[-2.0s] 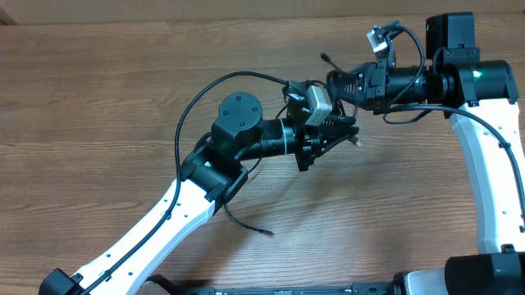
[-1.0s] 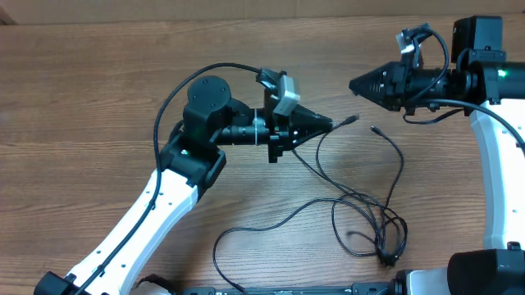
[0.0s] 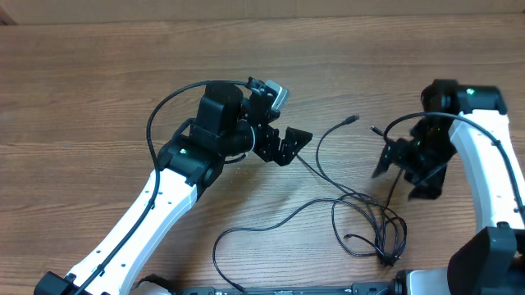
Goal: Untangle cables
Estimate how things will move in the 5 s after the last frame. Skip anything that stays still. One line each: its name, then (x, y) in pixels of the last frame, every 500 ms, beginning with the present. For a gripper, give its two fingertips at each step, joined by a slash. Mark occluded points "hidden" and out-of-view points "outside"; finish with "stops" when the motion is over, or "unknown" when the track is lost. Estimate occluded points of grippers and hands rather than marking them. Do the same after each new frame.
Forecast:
tangled black cables: (351, 210) (351, 210) (341, 201) (316, 171) (305, 147) (307, 147) (307, 147) (307, 147) (310, 143) (315, 136) (320, 128)
robot's left gripper: (280, 115)/(310, 136) (274, 118)/(306, 138) (275, 119)/(304, 138) (280, 127)/(306, 145) (279, 131)/(306, 150) (279, 130)/(306, 149) (260, 122)/(295, 135) (254, 121)/(291, 132) (261, 126)/(292, 135) (294, 125)/(314, 140) (306, 129)/(317, 145)
robot's right gripper: (375, 181)/(407, 199) (367, 213)/(397, 232) (359, 210)/(359, 210) (330, 119)/(330, 119) (334, 100)/(353, 118) (346, 107)/(378, 128) (327, 120)/(359, 133) (326, 128)/(338, 132) (327, 140)/(327, 140) (336, 96)/(336, 96) (345, 92)/(345, 92)

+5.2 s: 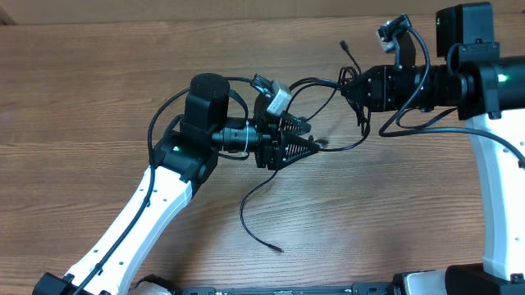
tangled black cables: (322, 125) (320, 126) (314, 128) (309, 131) (310, 131) (311, 133) (310, 137) (308, 136) (310, 135) (313, 136) (316, 134)
robot's left gripper: (310, 130)/(318, 148) (329, 134)/(334, 167) (346, 127)/(354, 170) (349, 125)/(360, 161) (351, 127)/(358, 148) (355, 135)/(356, 135) (354, 136)/(354, 136) (329, 122)/(330, 122) (335, 138)/(335, 138) (336, 136)/(336, 137) (340, 137)/(340, 138)
robot's right gripper: (345, 92)/(345, 92) (341, 92)/(341, 92) (338, 97)/(338, 97) (324, 103)/(325, 103) (324, 106)/(324, 106) (324, 107)/(324, 107) (331, 93)/(341, 96) (357, 89)/(377, 102) (351, 98)/(368, 103) (346, 110)/(360, 112) (329, 117)/(336, 116)

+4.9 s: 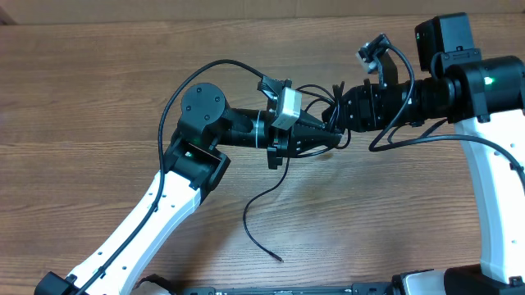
tangled black cables: (316, 134) (316, 134) (316, 132) (314, 124) (310, 117) (308, 122) (308, 125) (311, 126) (313, 126) stops
robot's left gripper: (340, 137)/(340, 137) (340, 137)/(340, 138) (340, 136)/(340, 137) (324, 115)/(324, 115) (299, 102)/(299, 102) (298, 97)/(298, 97) (317, 128)/(317, 128) (320, 122)/(320, 123) (321, 119)/(321, 120) (321, 119)/(321, 119) (318, 109)/(319, 109)
robot's right gripper: (327, 117)/(338, 116) (330, 117)/(337, 116) (335, 113)/(335, 113) (340, 111)/(340, 111) (335, 108)/(335, 108) (354, 103)/(354, 103) (356, 105)/(369, 107) (339, 116)/(350, 115) (339, 117)/(346, 115) (341, 117)/(343, 116) (340, 118)/(340, 118)

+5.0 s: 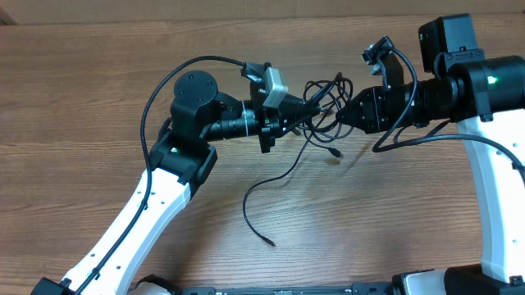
tangled black cables: (315, 125) (303, 129) (288, 131) (308, 133) (313, 128) (314, 117) (314, 118) (316, 123) (318, 127) (309, 129) (288, 131)
robot's left gripper: (318, 109)/(319, 109) (298, 101)/(299, 101) (287, 100)/(288, 100) (312, 116)/(312, 116) (319, 113)/(319, 114) (323, 100)/(323, 100) (322, 97)/(322, 97) (322, 94)/(322, 94) (321, 90)/(321, 90) (312, 87)/(312, 87) (280, 92)/(280, 92)
robot's right gripper: (340, 118)/(340, 118) (328, 118)/(328, 118) (333, 117)/(333, 117) (348, 114)/(371, 116) (342, 117)/(362, 116) (333, 111)/(345, 110) (326, 111)/(331, 110) (323, 114)/(327, 113) (319, 114)/(322, 114) (320, 110)/(320, 110) (346, 109)/(346, 109)

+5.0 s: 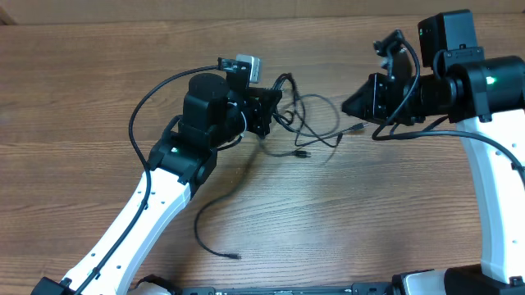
tangled black cables: (288, 131) (295, 133) (304, 134) (311, 126) (313, 125) (316, 124) (316, 120) (312, 112) (297, 109) (280, 117) (280, 118)
robot's left gripper: (280, 92)/(280, 92) (294, 98)/(294, 98) (312, 101)/(312, 101) (314, 95)/(314, 95) (315, 93)/(315, 93) (316, 92)/(316, 92) (317, 90)/(317, 90) (306, 85)/(306, 85) (275, 72)/(276, 72) (271, 70)/(271, 70) (271, 74)/(271, 74)
robot's right gripper: (346, 109)/(346, 109) (370, 114)/(374, 115) (346, 100)/(387, 109) (339, 109)/(376, 117) (324, 117)/(356, 118) (332, 118)/(362, 120) (342, 122)/(372, 125) (367, 120)/(391, 126) (412, 117)/(435, 129) (413, 117)/(435, 129) (364, 110)/(390, 118)

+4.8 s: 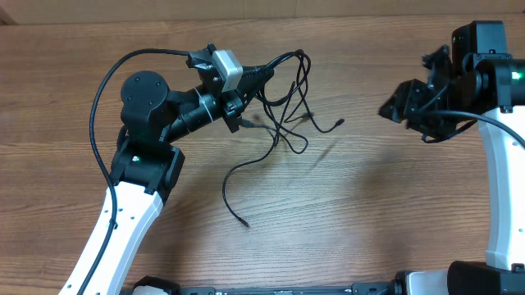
tangled black cables: (281, 117) (278, 120) (285, 128) (300, 139) (319, 131) (296, 150) (273, 170) (268, 172) (264, 180) (261, 185) (261, 185)
robot's left gripper: (271, 71)/(271, 71) (276, 77)/(276, 77) (287, 82)/(287, 82) (315, 98)/(315, 99) (321, 102)/(321, 102) (279, 83)/(279, 83) (272, 85)/(272, 85) (266, 74)/(266, 74) (209, 78)/(230, 78) (193, 127)/(229, 123) (187, 137)/(226, 132)
robot's right gripper: (382, 113)/(404, 123) (342, 108)/(372, 112) (318, 109)/(347, 110) (327, 101)/(360, 104) (362, 95)/(405, 107) (431, 99)/(474, 123) (420, 100)/(463, 123) (395, 105)/(435, 122) (393, 104)/(433, 121) (392, 109)/(432, 125) (342, 134)/(378, 144)

